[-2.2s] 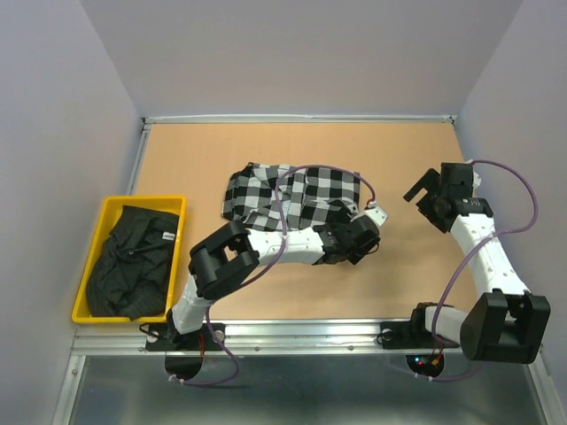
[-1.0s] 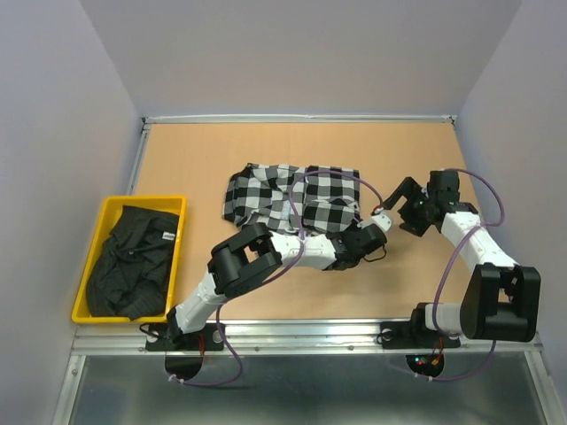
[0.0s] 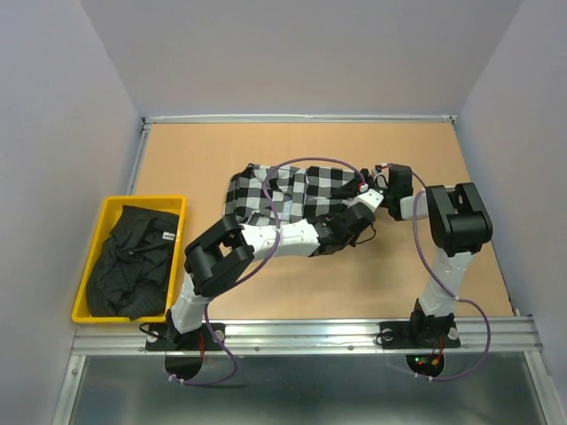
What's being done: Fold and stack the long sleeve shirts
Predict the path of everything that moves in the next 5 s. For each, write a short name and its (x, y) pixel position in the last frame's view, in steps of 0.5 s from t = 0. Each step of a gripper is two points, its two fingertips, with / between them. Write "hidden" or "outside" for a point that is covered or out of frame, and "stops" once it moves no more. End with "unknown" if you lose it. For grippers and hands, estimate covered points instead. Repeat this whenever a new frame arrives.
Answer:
black and white checked shirt: (293, 197) (297, 201) (330, 197) (335, 200) (339, 200) (336, 202) (331, 204) (323, 205) (319, 206) stops
robot's left gripper: (351, 228)/(351, 228) (340, 221)/(357, 232) (259, 193)/(280, 191) (263, 218)/(278, 213) (276, 214)/(284, 210) (283, 215)/(287, 213) (286, 215)/(286, 215) stops
robot's right gripper: (332, 194)/(339, 208) (337, 206)/(339, 208) (365, 189)/(368, 189) (374, 186)/(377, 184) (378, 183)/(381, 181) (371, 179)/(374, 177) (361, 175)/(364, 173) (333, 189)/(335, 186) (311, 205)/(320, 197) (298, 204)/(309, 197) (296, 211)/(300, 209)

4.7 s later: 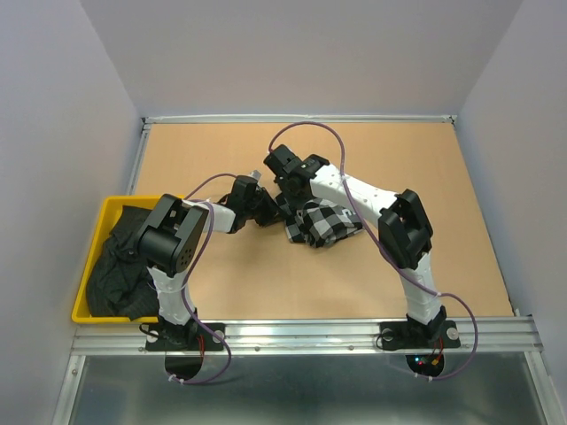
robot's left gripper: (288, 217)/(288, 217) (288, 217)/(288, 217) (282, 220)/(286, 218) (279, 191)/(289, 185) (303, 184)/(308, 180) (292, 180)/(297, 177) (288, 167)/(298, 162) (290, 177)/(298, 174) (287, 173)/(296, 169) (304, 183)/(314, 180) (305, 219)/(311, 217)
robot's right gripper: (298, 203)/(303, 200) (294, 220)/(299, 218) (289, 197)/(304, 192) (326, 215)/(331, 215) (315, 233)/(316, 233) (313, 248)/(314, 249) (324, 201)/(326, 201) (338, 236)/(339, 237) (339, 200)/(344, 202) (324, 175)/(328, 180) (320, 190)/(323, 194)

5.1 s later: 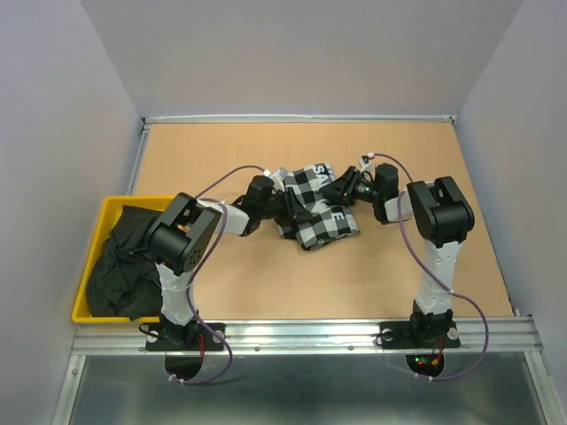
black and white checked shirt: (315, 206) (315, 206) (315, 206) (314, 206) (313, 205) (313, 205) (313, 205) (311, 204) (308, 204) (301, 204) (291, 203)
robot's left gripper: (305, 219)/(311, 217) (305, 219)/(311, 217) (304, 220)/(310, 218) (302, 220)/(308, 218) (301, 213)/(309, 211) (308, 225)/(315, 224) (301, 243)/(304, 242) (289, 239)/(295, 238) (278, 208)/(294, 204) (273, 206)/(285, 204) (255, 178)/(271, 177)
robot's right gripper: (320, 189)/(323, 194) (305, 151)/(307, 155) (300, 169)/(304, 174) (309, 159)/(312, 165) (324, 146)/(329, 152) (324, 198)/(329, 202) (326, 232)/(329, 236) (335, 221)/(341, 224) (340, 192)/(352, 195) (317, 216)/(324, 216) (282, 244)/(294, 242)

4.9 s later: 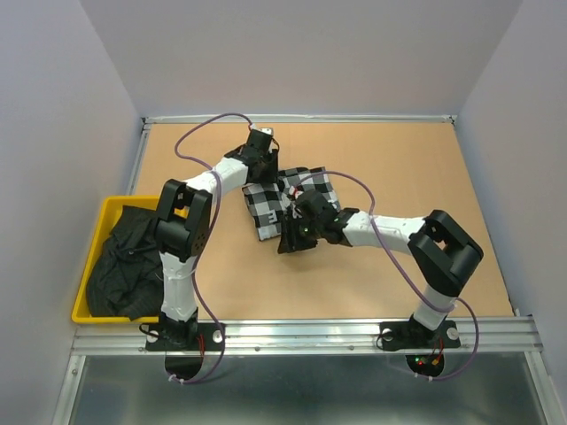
black and white checked shirt: (291, 203) (293, 202) (294, 200) (288, 197) (288, 197) (288, 197) (287, 196) (283, 191) (281, 188) (283, 189) (285, 192)
robot's left gripper: (260, 179)/(274, 179) (239, 202)/(262, 193) (251, 204)/(260, 201) (228, 183)/(254, 180) (296, 201)/(321, 217) (313, 218)/(329, 236) (313, 218)/(322, 228) (314, 223)/(314, 223) (312, 216)/(312, 216) stops
robot's right gripper: (279, 249)/(291, 247) (327, 197)/(343, 199) (327, 216)/(333, 218) (322, 204)/(336, 209) (366, 190)/(387, 204) (374, 190)/(395, 206) (373, 191)/(395, 206) (361, 200)/(378, 217) (334, 202)/(345, 219) (317, 194)/(325, 212) (312, 189)/(319, 208)

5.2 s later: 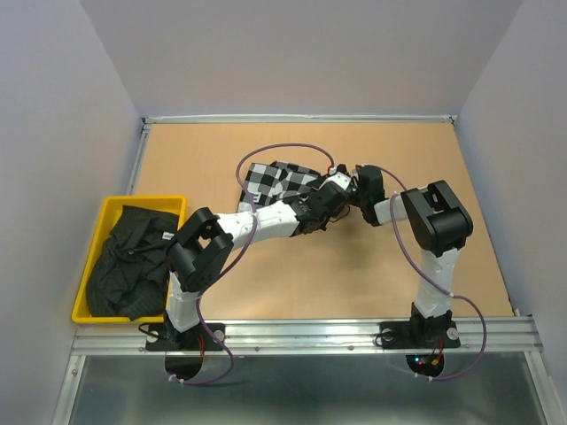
black and white checked shirt: (286, 193) (288, 195) (293, 199) (305, 194) (330, 186) (397, 162) (433, 148) (398, 174) (378, 188) (376, 188) (372, 189)
robot's left gripper: (317, 216)/(317, 216) (316, 218)/(321, 220) (288, 198)/(314, 206) (223, 187)/(252, 188) (216, 184)/(246, 183) (217, 184)/(246, 183) (217, 185)/(246, 183) (217, 185)/(246, 183) (216, 184)/(244, 182) stops
robot's right gripper: (307, 185)/(315, 203) (307, 199)/(308, 200) (314, 203)/(315, 204) (320, 184)/(321, 184) (342, 179)/(343, 179) (413, 139)/(414, 138) (440, 134)/(441, 133) (367, 186)/(368, 184) (334, 202)/(345, 187) (313, 190)/(329, 181) (344, 170)/(351, 170)

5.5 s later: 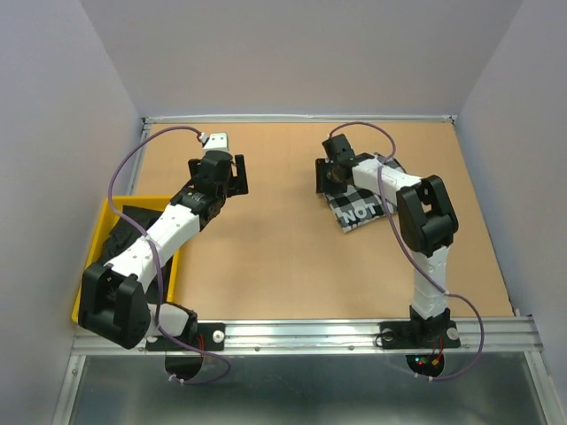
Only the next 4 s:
black and white checked shirt: (369, 190) (369, 190) (369, 190) (369, 189) (383, 177) (411, 151) (422, 135) stops
robot's left gripper: (211, 182)/(240, 180) (211, 182)/(240, 179) (211, 182)/(240, 179) (210, 183)/(239, 180) (208, 183)/(237, 180) (210, 189)/(238, 186) (209, 182)/(238, 177) (190, 196)/(221, 186) (138, 231)/(170, 217)
robot's right gripper: (317, 192)/(330, 192) (368, 178)/(390, 197) (384, 207)/(392, 230) (381, 201)/(383, 217) (388, 200)/(388, 200) (421, 167)/(421, 168) (429, 143)/(424, 153) (432, 156)/(424, 179) (440, 168)/(446, 196)

